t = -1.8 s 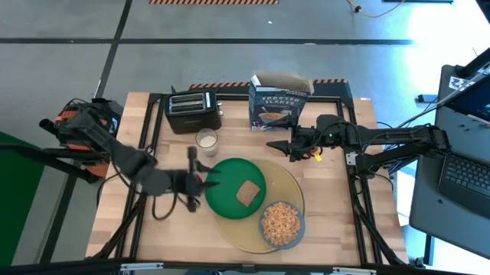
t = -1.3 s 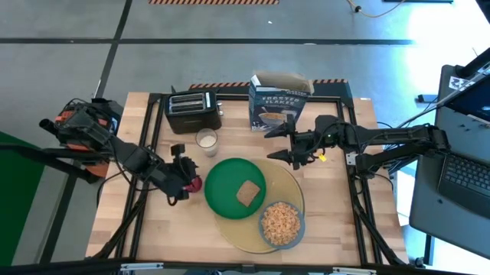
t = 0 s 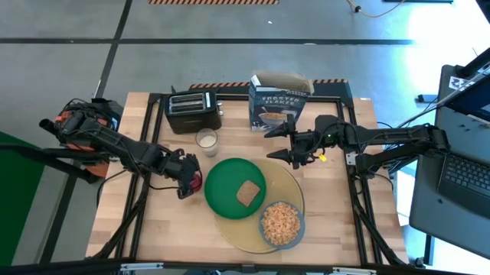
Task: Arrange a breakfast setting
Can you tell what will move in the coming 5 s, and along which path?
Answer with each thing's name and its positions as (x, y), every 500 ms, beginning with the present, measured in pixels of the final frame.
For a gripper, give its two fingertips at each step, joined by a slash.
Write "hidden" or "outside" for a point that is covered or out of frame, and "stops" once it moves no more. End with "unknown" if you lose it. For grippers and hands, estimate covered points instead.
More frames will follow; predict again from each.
red apple: (193, 183) (193, 183) (193, 183) (193, 183) (193, 183) (192, 182) (199, 180) (206, 178) (214, 177) (226, 180) (227, 180)
robot's left gripper: (194, 177)/(195, 179) (187, 183)/(187, 184) (189, 181)/(189, 182) (191, 180)/(192, 187) (191, 171)/(194, 189) (190, 173)/(196, 190) (192, 176)/(197, 191) (193, 172)/(198, 187) (217, 169)/(220, 186) (226, 173)/(229, 189) (228, 173)/(230, 190)

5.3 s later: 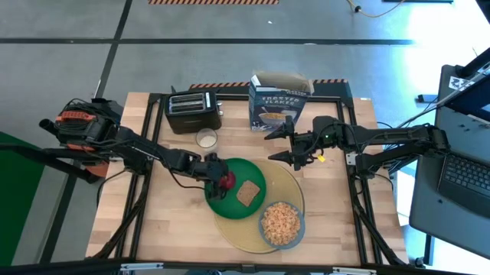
robot's left gripper: (226, 172)/(229, 189) (225, 171)/(228, 189) (226, 171)/(228, 188) (227, 171)/(229, 189) (230, 164)/(232, 183) (239, 140)/(242, 165) (238, 145)/(240, 171) (203, 125)/(209, 150) (186, 117)/(192, 141) stops
robot's right gripper: (268, 157)/(264, 139) (268, 157)/(264, 139) (268, 157)/(264, 139) (268, 157)/(264, 139) (268, 157)/(264, 139) (268, 157)/(264, 139) (268, 157)/(264, 139) (272, 169)/(265, 150) (290, 133)/(296, 115) (306, 138)/(314, 121) (311, 128)/(323, 116)

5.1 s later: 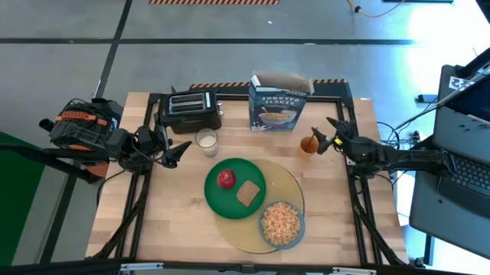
robot's right gripper: (313, 128)/(326, 118) (312, 130)/(324, 123) (307, 135)/(317, 128) (307, 136)/(312, 131) (308, 134)/(313, 129) (307, 135)/(314, 128) (307, 132)/(313, 125) (300, 137)/(305, 129) (296, 140)/(300, 131) (298, 136)/(300, 133) (299, 135)/(299, 134)

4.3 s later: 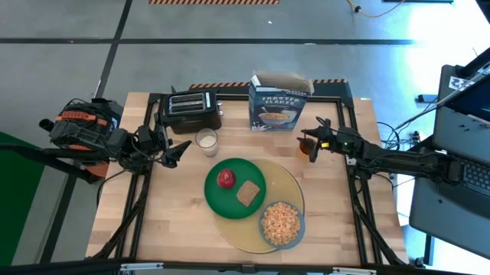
metal spoon: (305, 142) (305, 142) (306, 142) (306, 141) (315, 138) (309, 146) (283, 170) (262, 190) (258, 205) (239, 234) (235, 244)
robot's left gripper: (187, 118)/(192, 140) (187, 118)/(192, 140) (187, 118)/(192, 141) (188, 119)/(193, 141) (188, 119)/(193, 141) (188, 119)/(193, 141) (188, 119)/(193, 141) (186, 117)/(192, 140) (181, 110)/(189, 133) (188, 120)/(191, 143) (194, 126)/(195, 149)
robot's right gripper: (298, 137)/(300, 131) (299, 134)/(299, 134) (298, 135)/(299, 135) (301, 135)/(302, 135) (309, 131)/(309, 130) (311, 132)/(311, 132) (280, 178)/(280, 178) (254, 209)/(254, 209) (253, 225)/(253, 225) (234, 261)/(234, 261) (229, 269)/(229, 269)

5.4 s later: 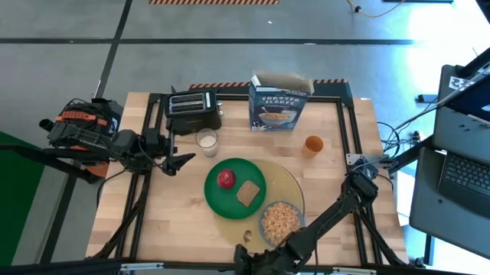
metal spoon: (245, 249) (250, 243) (253, 237) (255, 232) stops
robot's right gripper: (235, 273)/(235, 273) (241, 265)/(241, 265) (246, 256)/(246, 256) (250, 252)/(250, 252) (251, 251)/(251, 251) (251, 250)/(249, 250) (248, 251)/(244, 250) (257, 249)/(255, 245) (277, 247)/(275, 243) (281, 245)/(279, 237) (280, 247)/(279, 242)

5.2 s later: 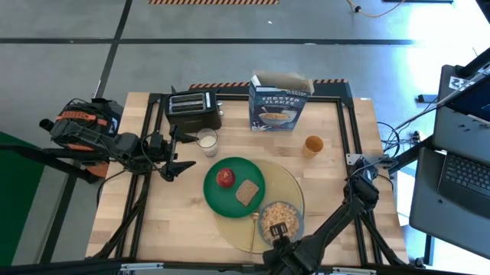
robot's left gripper: (199, 139)/(196, 162) (199, 139)/(196, 162) (199, 139)/(196, 162) (199, 142)/(195, 164) (201, 150)/(194, 173) (198, 149)/(192, 174) (195, 135)/(191, 158) (188, 135)/(185, 155) (195, 146)/(191, 164) (197, 150)/(193, 166) (197, 150)/(193, 166)
robot's right gripper: (279, 252)/(278, 248) (279, 256)/(277, 252) (250, 263)/(248, 259) (206, 249)/(204, 246) (215, 214)/(213, 209) (286, 172)/(286, 166) (306, 153)/(306, 148) (334, 148)/(335, 143) (314, 146)/(315, 142) (306, 149)/(307, 145) (306, 150)/(307, 146)

